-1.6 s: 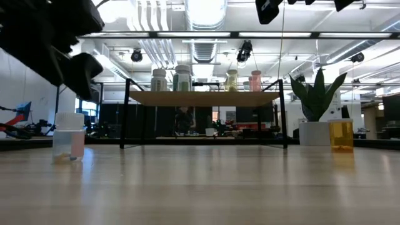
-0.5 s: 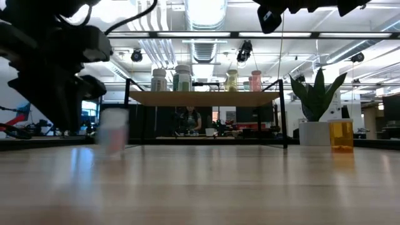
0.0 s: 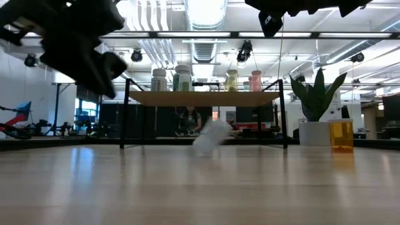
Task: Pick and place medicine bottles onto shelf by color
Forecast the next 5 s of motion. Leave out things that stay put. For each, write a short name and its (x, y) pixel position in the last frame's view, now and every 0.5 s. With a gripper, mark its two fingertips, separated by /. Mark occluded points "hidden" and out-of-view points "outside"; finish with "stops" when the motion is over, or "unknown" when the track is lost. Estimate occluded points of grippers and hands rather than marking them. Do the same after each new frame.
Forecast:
clear bottle with white cap and pink label: (211, 138) (238, 142) (255, 145) (255, 145) (254, 145) (247, 136) (223, 89) (211, 58) (209, 55) (207, 54) (188, 53)
robot's left gripper: (109, 93)/(100, 90) (167, 82)/(154, 77) (163, 22)/(146, 6) (149, 13)/outside (150, 14)/outside (150, 14)/outside (159, 36)/(146, 22) (189, 41)/(182, 28) (200, 49)/(195, 39) (199, 46)/(197, 41) (182, 48)/(180, 44)
robot's right gripper: outside (248, 12)/(248, 12) (270, 50)/(268, 54) (253, 104)/(252, 106) (255, 141)/(255, 138) (258, 155)/(258, 153) (225, 97)/(226, 101) (211, 65)/(211, 72) (209, 58)/(209, 65) (207, 54)/(208, 62) (213, 31)/(213, 46)

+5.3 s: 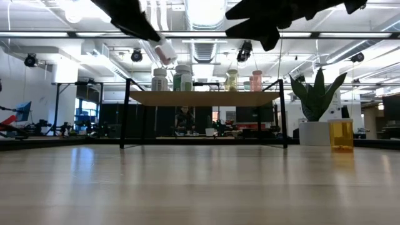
clear bottle with white cap and pink label: (163, 49) (161, 62) (158, 75) (155, 82) stops
robot's left gripper: (158, 43)/(156, 41) (151, 62)/(151, 61) (156, 72)/(155, 72) (153, 76)/(152, 75) (153, 79)/(151, 78) (152, 67)/(151, 64) (143, 35)/(142, 31) (139, 26)/(135, 16) (136, 30)/(126, 15) (144, 44)/(136, 29) (146, 26)/(137, 7)
robot's right gripper: (226, 21)/(226, 36) (227, 27)/(227, 41) (227, 28)/(227, 43) (228, 27)/(228, 42) (228, 27)/(228, 42) (229, 27)/(228, 42) (249, 34)/(249, 46) (305, 75)/(309, 81) (305, 73)/(307, 79) (309, 72)/(307, 78) (304, 73)/(303, 77)

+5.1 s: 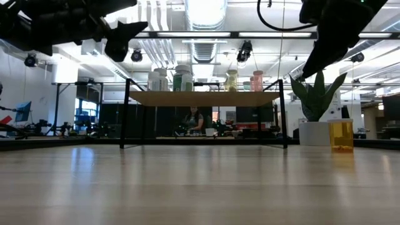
robot's right gripper: (304, 73)/(303, 77) (318, 78)/(317, 84) (337, 87)/(336, 93) (351, 94)/(349, 99) (359, 97)/(356, 100) (361, 88)/(356, 93) (352, 96)/(350, 98) (331, 109)/(334, 111) (342, 124)/(345, 125) (337, 126)/(342, 127) (338, 132)/(341, 131)

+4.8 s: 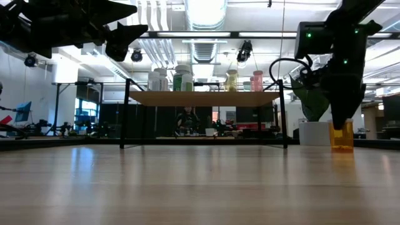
amber pill bottle: (341, 135) (342, 133) (328, 106) (287, 44) (233, 13) (215, 11) (213, 25) (215, 34) (213, 38) (207, 49) (209, 69)
robot's right gripper: (337, 130)/(341, 129) (339, 130)/(341, 130) (326, 101)/(328, 109) (288, 36)/(288, 53) (236, 2)/(236, 20) (216, 2)/(217, 18) (214, 16)/(216, 28) (214, 27)/(217, 36) (213, 32)/(216, 39) (205, 39)/(209, 44) (208, 65)/(212, 68)

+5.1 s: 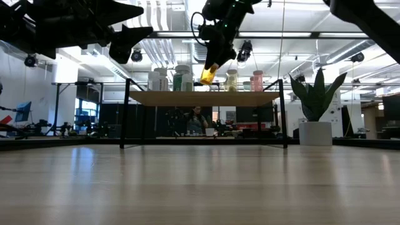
amber pill bottle: (209, 73) (212, 77) (213, 82) (212, 85) stops
robot's left gripper: (151, 30)/(142, 14) (150, 30)/(142, 14) (150, 30)/(142, 14) (150, 30)/(142, 14) (150, 30)/(142, 14) (150, 31)/(142, 14) (150, 31)/(142, 15) (153, 41)/(148, 23) (110, 61)/(106, 39) (57, 72)/(40, 46) (41, 85)/(11, 56)
robot's right gripper: (208, 68)/(212, 71) (211, 74)/(215, 75) (211, 78)/(215, 80) (208, 78)/(213, 80) (211, 68)/(217, 70) (221, 33)/(225, 39) (233, 12)/(234, 23) (265, 11)/(262, 27) (285, 6)/(277, 26) (278, 10)/(271, 30) (274, 9)/(267, 31)

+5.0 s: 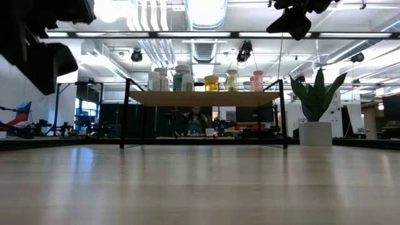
robot's left gripper: (41, 85)/(11, 56) (44, 77)/(11, 46) (39, 45)/outside (33, 69)/(21, 47) outside outside outside outside (81, 84)/(83, 79) (188, 43)/(192, 40) (212, 45)/(217, 43)
robot's right gripper: (274, 9)/(267, 31) (274, 12)/(266, 33) (273, 11)/(266, 32) (273, 11)/(266, 32) (273, 10)/(266, 33) (275, 7)/(268, 31) outside/(275, 21) outside/(277, 8) outside/(274, 3) outside outside

